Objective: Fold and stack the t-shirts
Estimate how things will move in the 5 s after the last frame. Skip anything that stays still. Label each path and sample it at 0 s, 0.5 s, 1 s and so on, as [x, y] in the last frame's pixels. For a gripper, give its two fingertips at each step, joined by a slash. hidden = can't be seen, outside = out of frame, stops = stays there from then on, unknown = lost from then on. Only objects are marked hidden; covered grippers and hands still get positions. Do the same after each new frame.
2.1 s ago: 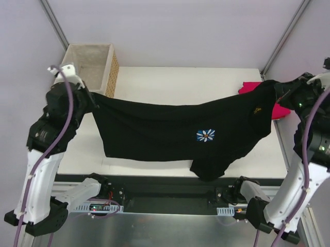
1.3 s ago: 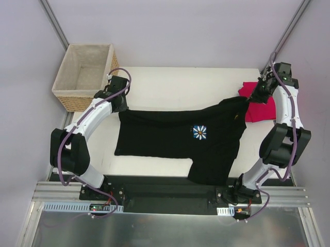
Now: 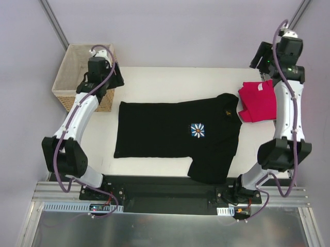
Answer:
black t-shirt with daisy print: [183, 134] [183, 134] [183, 134] [183, 134] [183, 134] [183, 134] [183, 134] [183, 134] [183, 134] [183, 124] [186, 124]
robot's left gripper: [110, 82]/[122, 79] [110, 112]/[120, 109] [112, 118]/[121, 115] [112, 122]/[121, 118] [112, 124]/[121, 120] [112, 127]/[119, 124] [114, 152]/[120, 147] [110, 158]/[116, 153] [115, 154]/[120, 149] [117, 147]/[118, 147] [104, 112]/[104, 112]
robot's right gripper: [253, 63]/[267, 67] [232, 131]/[241, 137] [231, 147]/[239, 153] [233, 150]/[241, 155] [232, 150]/[238, 154] [233, 151]/[234, 152] [232, 150]/[232, 150] [232, 148]/[232, 148] [232, 148]/[232, 148] [236, 144]/[236, 144] [264, 114]/[264, 114]

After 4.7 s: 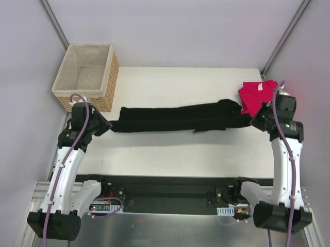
black t-shirt with daisy print: [183, 117] [188, 128] [191, 142] [188, 149] [182, 145] [181, 133] [189, 89] [187, 90] [187, 112] [184, 115] [183, 114]
robot's left gripper: [110, 124]/[111, 124] [92, 102]/[92, 102] [73, 102]/[74, 101] [93, 107]/[93, 107] [110, 103]/[111, 103] [116, 91]/[117, 91] [92, 49]/[93, 49] [76, 59]/[77, 59] [99, 62]/[100, 61] [119, 80]/[120, 80] [122, 81]/[123, 81]
robot's right gripper: [252, 122]/[252, 122] [280, 109]/[280, 109] [318, 128]/[318, 128] [291, 119]/[291, 119] [257, 112]/[257, 112] [245, 89]/[245, 89] [282, 49]/[282, 49] [304, 70]/[304, 70] [276, 61]/[276, 61] [242, 75]/[242, 75] [238, 76]/[238, 76]

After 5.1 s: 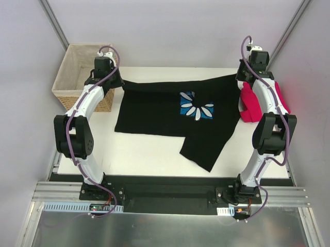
black t-shirt with daisy print: [183, 114] [183, 113] [183, 112] [183, 111] [183, 110] [185, 107] stops
robot's left gripper: [122, 82]/[123, 82] [120, 80]/[120, 80] [125, 71]/[126, 71] [131, 73]/[131, 73] [134, 67]/[135, 66] [132, 67]/[141, 63] [127, 50]/[139, 48] [122, 61]/[133, 59] [115, 106]/[126, 102] [112, 114]/[123, 111] [112, 115]/[123, 112]
robot's right gripper: [238, 75]/[238, 75] [240, 75]/[240, 75] [236, 75]/[236, 75] [230, 74]/[230, 74] [230, 66]/[230, 66] [225, 58]/[236, 65] [239, 34]/[254, 40] [239, 71]/[244, 73] [227, 122]/[233, 124] [222, 136]/[228, 139] [215, 136]/[220, 138]

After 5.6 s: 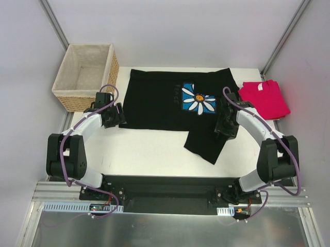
black t-shirt with daisy print: [185, 107] [185, 107] [184, 107] [184, 107] [183, 107] [180, 109] [176, 116] [176, 122] stops
robot's left gripper: [115, 124]/[125, 122] [114, 122]/[124, 119] [112, 122]/[122, 119] [112, 127]/[122, 124] [119, 124]/[120, 123] [113, 124]/[114, 124] [107, 126]/[107, 126] [106, 130]/[107, 130] [108, 135]/[109, 135] [103, 132]/[109, 131] [108, 125]/[114, 123]
robot's right gripper: [218, 136]/[227, 139] [219, 144]/[227, 149] [223, 147]/[223, 147] [222, 146]/[222, 146] [222, 146]/[222, 146] [221, 147]/[221, 147] [223, 151]/[223, 151] [222, 161]/[222, 161] [223, 157]/[227, 158] [221, 152]/[231, 157] [231, 130]/[231, 130]

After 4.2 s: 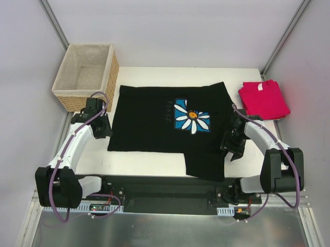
robot's left gripper: [105, 136]/[110, 135] [105, 131]/[111, 130] [110, 123]/[115, 122] [112, 123]/[118, 122] [115, 121]/[120, 119] [117, 117]/[122, 115] [118, 117]/[123, 115] [119, 111]/[124, 109] [121, 110]/[124, 109] [132, 105]/[133, 105] [132, 103]/[134, 103]
robot's right gripper: [221, 156]/[230, 160] [228, 136]/[238, 140] [226, 125]/[226, 125] [224, 116]/[224, 116] [224, 110]/[224, 110] [222, 107]/[222, 107] [220, 102]/[220, 102] [219, 99]/[219, 99] [223, 102]/[224, 102] [236, 92]/[239, 93] [237, 103]/[241, 104]

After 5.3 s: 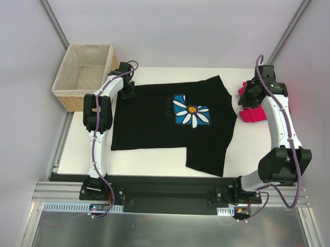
robot's left gripper: [133, 101]/[134, 101] [134, 98]/[135, 98] [131, 88]/[137, 87] [121, 93]/[128, 92] [120, 116]/[127, 114] [121, 120]/[128, 118] [120, 121]/[127, 119] [119, 121]/[126, 119] [114, 137]/[121, 134] [112, 148]/[118, 144] [112, 145]/[118, 141]
robot's right gripper: [240, 104]/[244, 105] [244, 104]/[248, 105] [249, 110]/[256, 113] [225, 154]/[234, 160] [221, 163]/[228, 168] [217, 165]/[225, 171] [215, 164]/[223, 169] [218, 167]/[218, 167] stops

